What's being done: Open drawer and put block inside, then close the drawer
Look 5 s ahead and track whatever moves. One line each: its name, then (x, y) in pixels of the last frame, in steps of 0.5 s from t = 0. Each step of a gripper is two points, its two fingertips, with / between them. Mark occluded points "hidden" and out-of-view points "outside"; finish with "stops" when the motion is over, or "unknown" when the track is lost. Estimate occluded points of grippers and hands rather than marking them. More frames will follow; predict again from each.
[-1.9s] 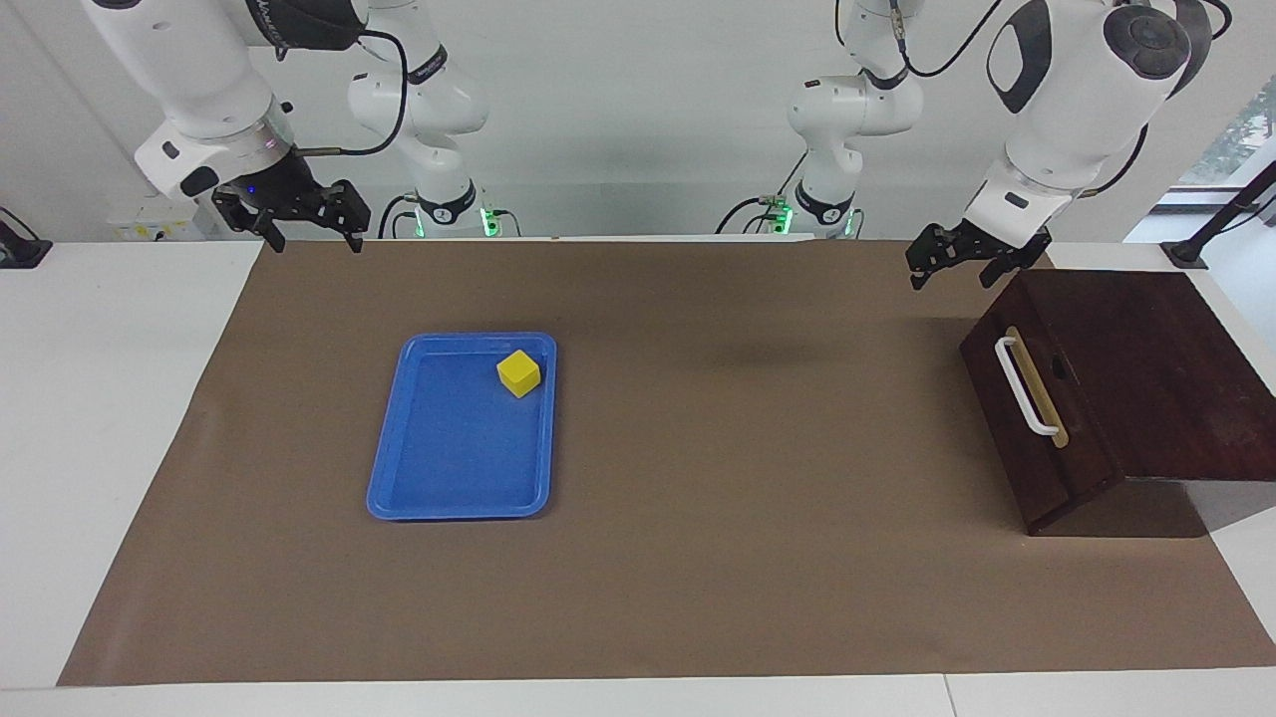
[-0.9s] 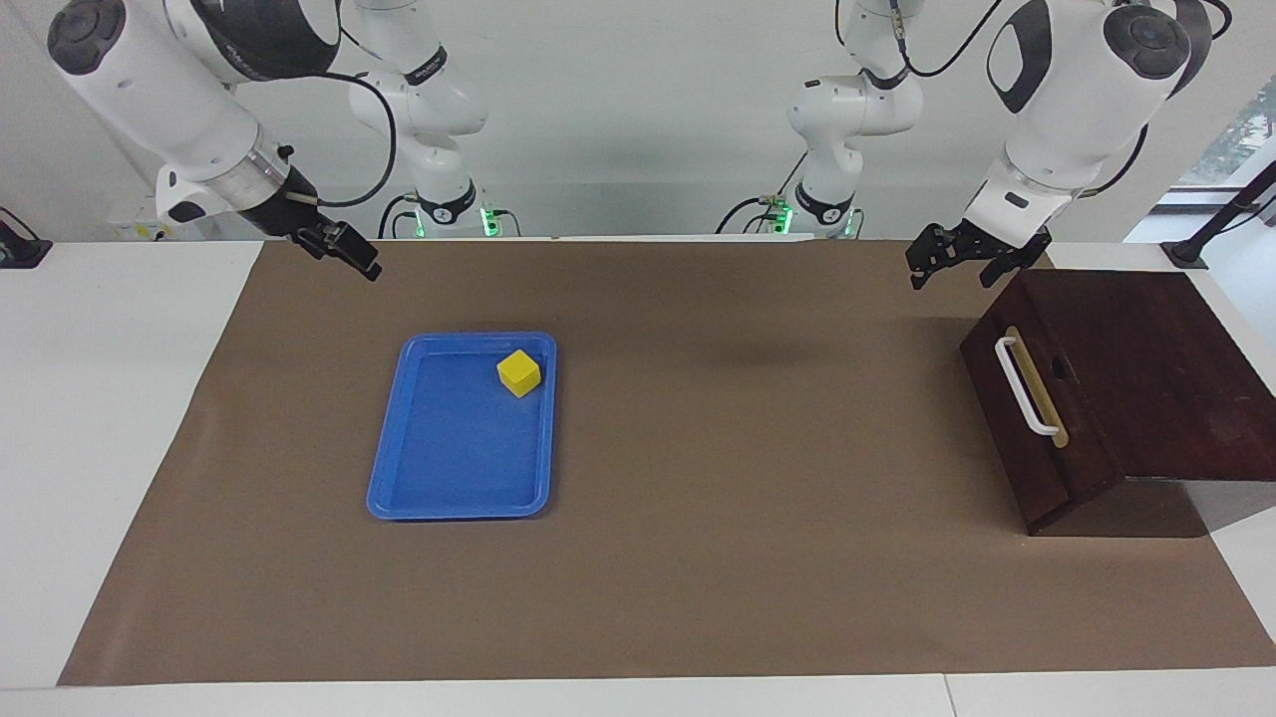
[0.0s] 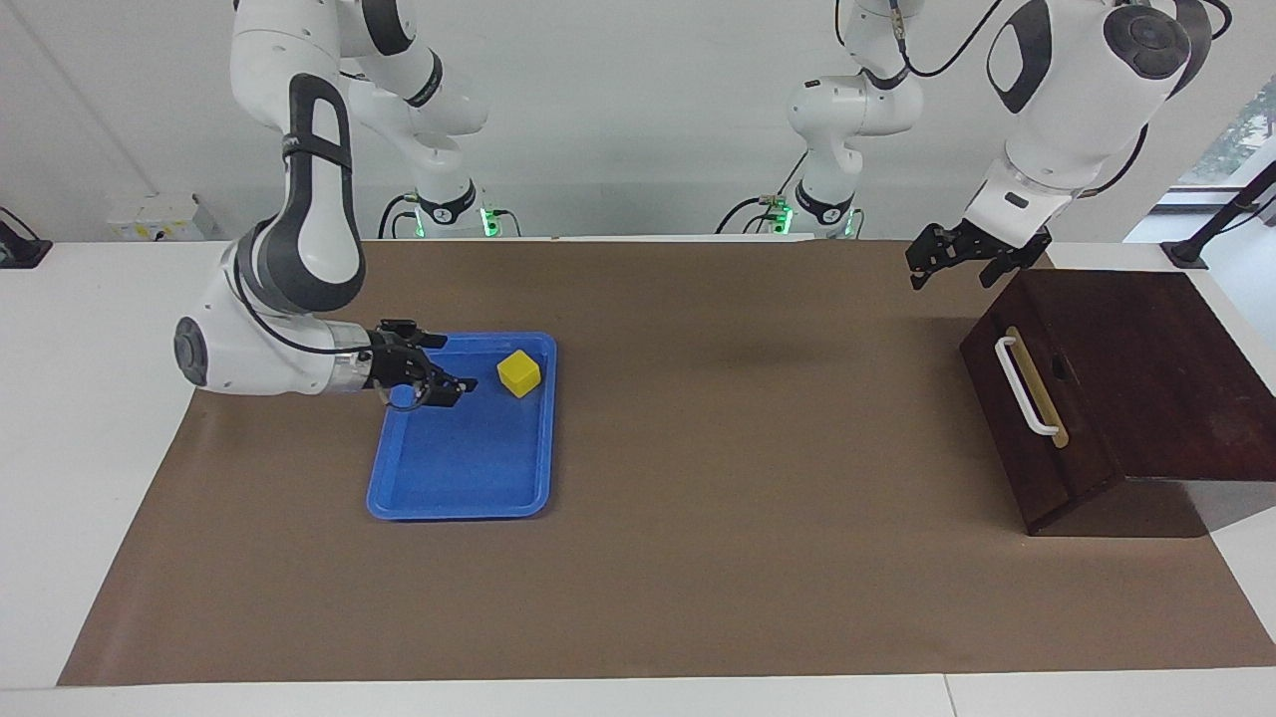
wooden drawer with white handle: (1113, 392) (1113, 392) (1113, 392) (1113, 392) (1113, 392) (1113, 392) (1103, 392) (1055, 392) (1026, 392) stops
robot's left gripper: (920, 284)/(983, 281) (920, 284)/(983, 281) (918, 273)/(981, 269) (936, 320)/(1002, 310) (976, 408)/(1044, 391) (987, 422)/(1054, 406) (965, 417)/(1028, 404) (899, 415)/(962, 408) (857, 408)/(918, 404) (858, 395)/(921, 392) (854, 365)/(917, 354)
robot's right gripper: (436, 338)/(463, 378) (493, 364)/(522, 403) (499, 373)/(531, 408) (494, 369)/(528, 403) (494, 365)/(529, 398) (495, 360)/(530, 391) (492, 355)/(528, 384) (492, 367)/(525, 398) (492, 362)/(525, 392) stops

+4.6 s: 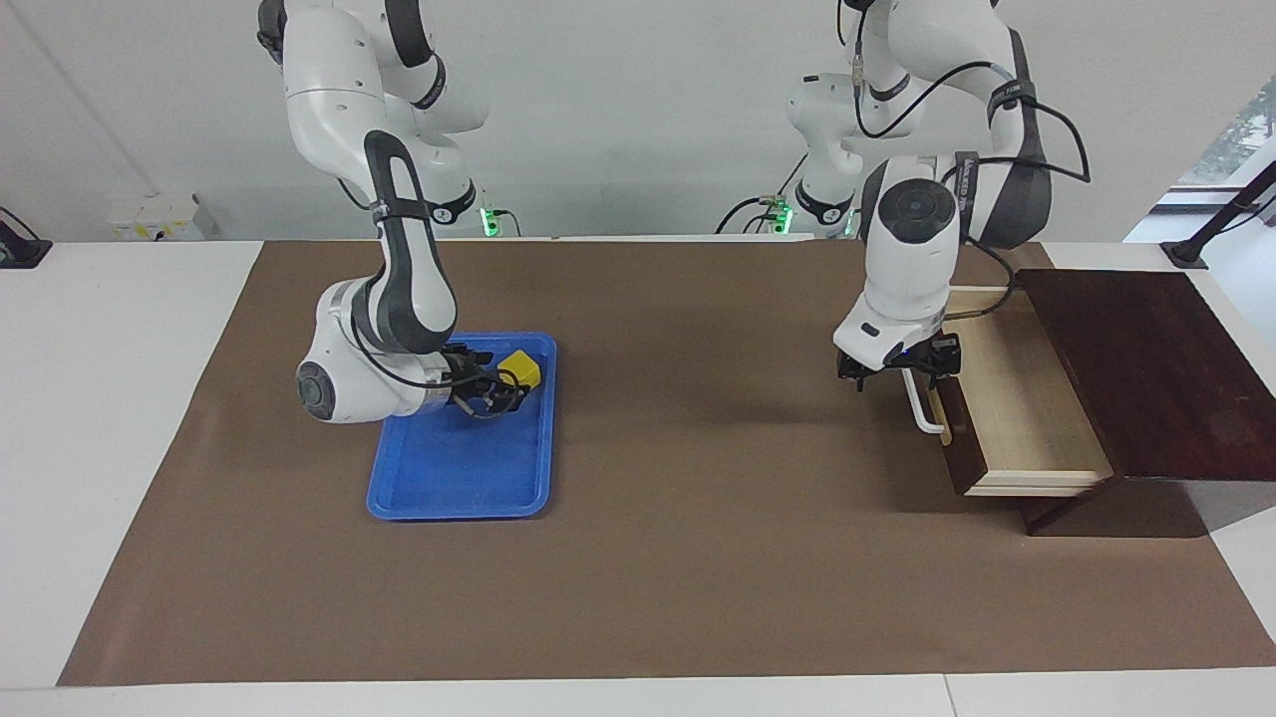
yellow block: (518, 372) (518, 372) (504, 370) (504, 367) (581, 374) (663, 380) (710, 383) (721, 383) stops
robot's left gripper: (862, 388)/(927, 384) (849, 366)/(908, 349) (843, 374)/(880, 336) (834, 378)/(846, 329) (829, 380)/(824, 327) (783, 397)/(766, 342) (767, 396)/(748, 342) (753, 400)/(736, 347) (740, 401)/(724, 349) (737, 398)/(727, 367) (737, 398)/(727, 367)
robot's right gripper: (492, 360)/(525, 390) (495, 360)/(525, 386) (501, 365)/(521, 383) (482, 353)/(497, 377) (587, 362)/(593, 394) (683, 359)/(689, 390) (704, 368)/(710, 398) stops

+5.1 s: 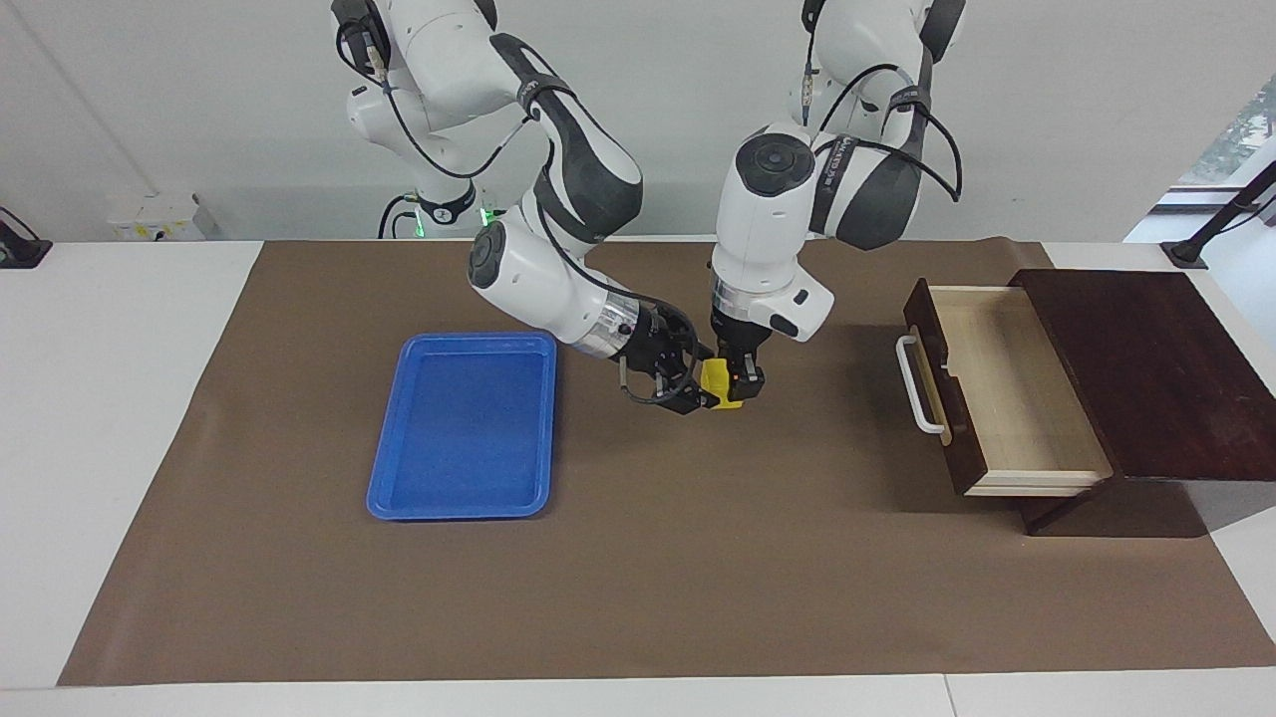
yellow block: (722, 384) (743, 385) (853, 389) (1004, 367) (1012, 377) (991, 384) (985, 384) (984, 384) (985, 384) (988, 384) (1001, 382)
robot's left gripper: (737, 399)/(727, 367) (753, 399)/(744, 367) (927, 406)/(914, 371) (1027, 383)/(1016, 348) (1029, 397)/(1019, 364) (1008, 398)/(994, 368) (1004, 398)/(985, 361) (984, 384)/(962, 331) (891, 382)/(885, 330) (938, 389)/(929, 338) (988, 392)/(975, 340)
robot's right gripper: (708, 360)/(713, 400) (651, 365)/(653, 422) (476, 358)/(499, 401) (331, 326)/(388, 339) (282, 233)/(351, 239) (279, 244)/(347, 247) (264, 247)/(334, 251) stops

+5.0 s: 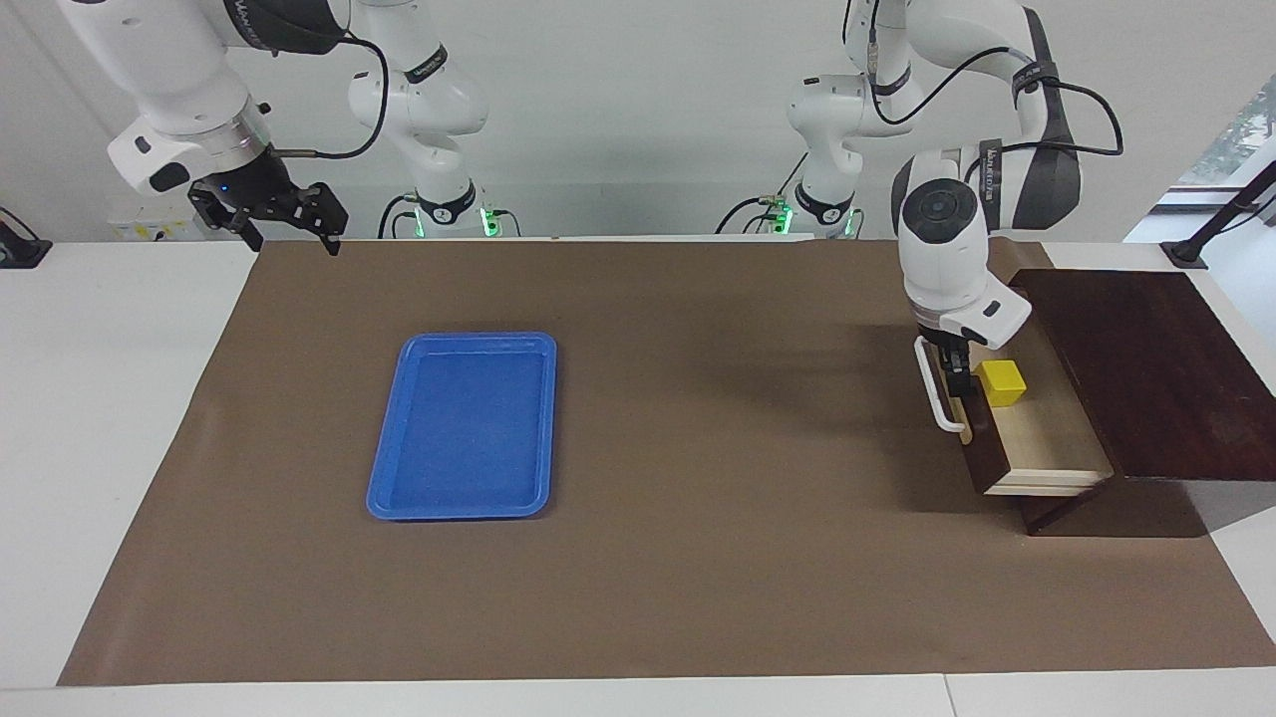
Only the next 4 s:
yellow block: (1001, 382) (1059, 384) hidden hidden hidden hidden hidden hidden hidden
wooden drawer with white handle: (1033, 392) (1091, 392) (1107, 392) stops
robot's left gripper: (988, 392)/(975, 340) (1033, 392)/(1018, 341) (1041, 391)/(1028, 339) (1049, 391)/(1035, 339) (1004, 374)/(989, 322) (938, 320)/(970, 279) (964, 295)/(1026, 278) (957, 296)/(1019, 287) (943, 286)/(1005, 279)

